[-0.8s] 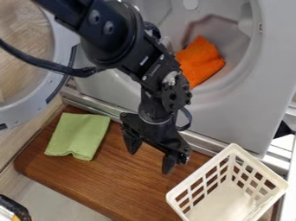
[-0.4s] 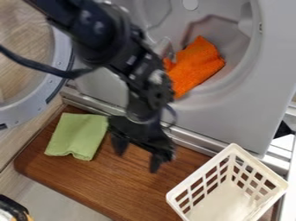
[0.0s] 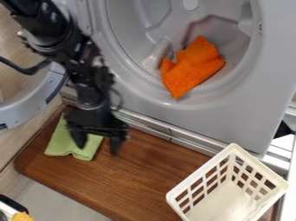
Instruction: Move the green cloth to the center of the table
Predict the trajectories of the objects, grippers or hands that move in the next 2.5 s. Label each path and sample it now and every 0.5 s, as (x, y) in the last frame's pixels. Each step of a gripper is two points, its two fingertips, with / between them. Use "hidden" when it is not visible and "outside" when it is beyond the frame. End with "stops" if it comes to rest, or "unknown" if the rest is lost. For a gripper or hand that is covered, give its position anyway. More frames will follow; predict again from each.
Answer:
green cloth: (78, 136) (78, 136) (78, 136) (73, 137) (111, 147) (140, 157)
white plastic basket: (227, 190) (227, 190) (227, 190) (227, 190) (227, 190) (234, 195)
black robot gripper: (81, 149)/(114, 155) (61, 144)/(91, 149) (55, 140)/(83, 149) (50, 153)/(78, 161) (89, 163)/(116, 174) (142, 176)/(169, 196)

